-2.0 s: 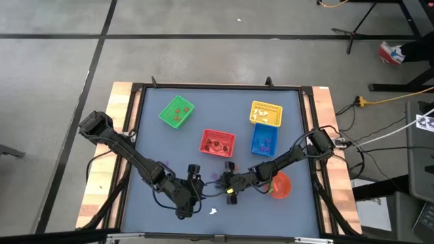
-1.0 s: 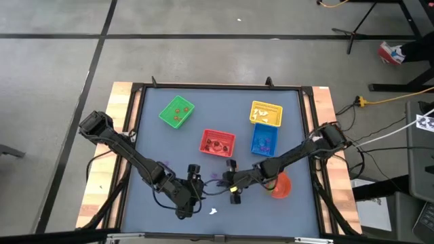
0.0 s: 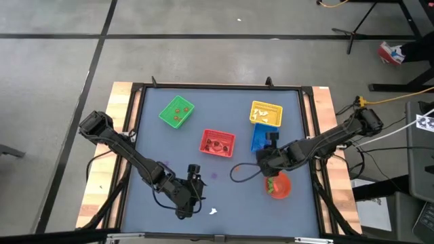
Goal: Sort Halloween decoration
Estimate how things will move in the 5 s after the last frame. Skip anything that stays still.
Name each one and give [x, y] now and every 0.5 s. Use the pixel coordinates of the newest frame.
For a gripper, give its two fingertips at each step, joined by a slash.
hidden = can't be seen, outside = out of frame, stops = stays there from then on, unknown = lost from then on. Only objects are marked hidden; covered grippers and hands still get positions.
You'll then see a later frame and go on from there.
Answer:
robot's left gripper: [208, 187]/[205, 198] [208, 187]/[205, 198] [208, 187]/[205, 198] [206, 186]/[204, 197] [184, 173]/[184, 184] [164, 162]/[166, 172] [165, 160]/[168, 168] [164, 159]/[169, 166] [167, 158]/[172, 165] [167, 159]/[171, 165] [165, 162]/[170, 168]

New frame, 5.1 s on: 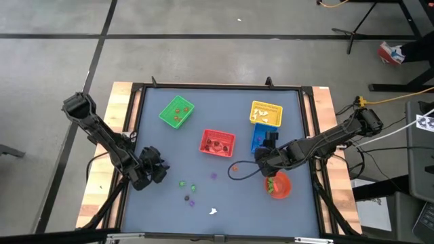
purple toy spider: [166, 163] [166, 163] [166, 163] [166, 163] hidden [181, 157] stops
robot's left gripper: [165, 162]/[170, 168] [165, 163]/[169, 169] [165, 164]/[168, 168] [166, 165]/[168, 167] [167, 166]/[167, 167] [170, 168]/[171, 168] [181, 154]/[184, 160] stops

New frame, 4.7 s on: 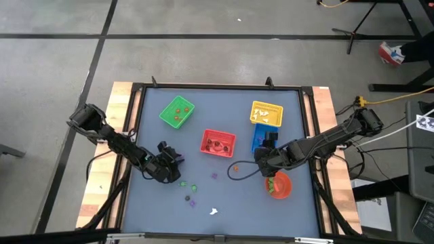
purple toy spider: [181, 157] [181, 157] [181, 157] [188, 160] [213, 158] hidden hidden hidden hidden hidden hidden
robot's left gripper: [182, 156]/[183, 160] [182, 157]/[183, 159] [182, 158]/[183, 158] [188, 161]/[188, 161] [210, 158]/[210, 158] [249, 149]/[249, 149] [267, 145]/[267, 145] [266, 147]/[266, 149] [265, 145]/[267, 151] [265, 145]/[267, 154] [258, 147]/[259, 157]
robot's right gripper: [258, 156]/[259, 146] [258, 156]/[259, 146] [258, 156]/[259, 146] [258, 156]/[259, 146] [246, 157]/[248, 146] [246, 152]/[247, 139] [247, 150]/[249, 137] stops

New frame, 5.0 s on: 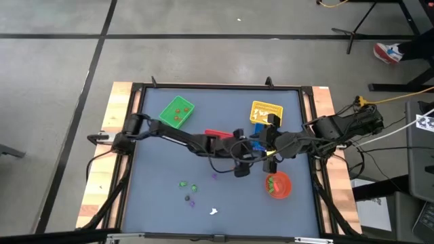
green toy spider: [194, 188] [194, 188] hidden hidden hidden hidden hidden hidden hidden hidden [241, 161]
robot's left gripper: [258, 147]/[259, 157] [221, 167]/[219, 177] [194, 184]/[190, 192] [195, 184]/[190, 192] [196, 185]/[191, 192] [194, 187]/[192, 192] [193, 188]/[192, 191] [193, 189]/[192, 191] [202, 188]/[202, 189] [227, 171]/[227, 173] [239, 161]/[239, 163]
robot's right gripper: [249, 150]/[251, 137] [249, 150]/[251, 137] [249, 150]/[251, 137] [249, 150]/[251, 137] [249, 150]/[251, 137] [249, 150]/[251, 137] [249, 150]/[251, 137] [249, 150]/[251, 137] [267, 152]/[267, 139] [251, 165]/[254, 155] [242, 165]/[246, 160]

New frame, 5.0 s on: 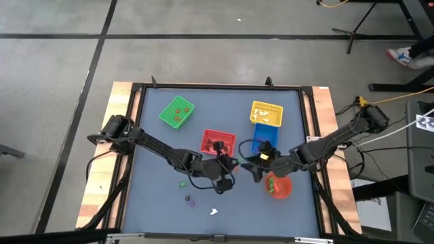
green toy spider: [241, 161] [242, 161] [242, 161] [242, 161] [245, 166] [254, 176] [266, 182] [270, 184] stops
robot's left gripper: [239, 161]/[239, 163] [241, 161]/[242, 163] [241, 161]/[242, 163] [241, 160]/[242, 163] [241, 158]/[242, 166] [241, 157]/[242, 167] [241, 158]/[242, 167] [241, 158]/[242, 167] [241, 158]/[242, 167] [239, 163]/[240, 172] [226, 180]/[224, 190]
robot's right gripper: [242, 165]/[246, 160] [239, 164]/[243, 159] [241, 161]/[242, 160] [241, 161]/[242, 160] [242, 167]/[243, 166] [253, 176]/[254, 175] [273, 182]/[273, 181] [272, 183]/[273, 180] [270, 182]/[272, 176] [265, 182]/[266, 175] [259, 177]/[261, 170]

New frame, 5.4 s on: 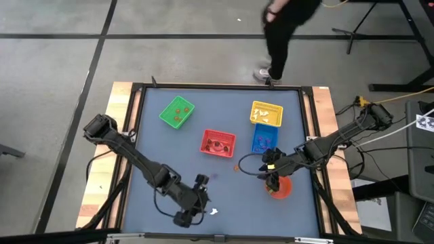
purple toy spider: hidden hidden hidden hidden hidden hidden hidden hidden [235, 184] [253, 154] [257, 142]
robot's left gripper: [211, 203]/[207, 212] [195, 213]/[190, 222] [195, 205]/[192, 212] [194, 203]/[192, 208] [193, 204]/[192, 207] [193, 205]/[193, 207] [196, 204]/[195, 206] [210, 200]/[210, 201] [235, 185]/[234, 187] [254, 156]/[254, 158] [258, 143]/[258, 145]
robot's right gripper: [258, 177]/[259, 170] [258, 177]/[259, 170] [258, 177]/[259, 170] [258, 177]/[259, 170] [258, 177]/[259, 170] [258, 177]/[259, 170] [258, 177]/[259, 170] [258, 178]/[259, 171] [255, 179]/[256, 172] [246, 182]/[244, 175] [245, 181]/[242, 172]

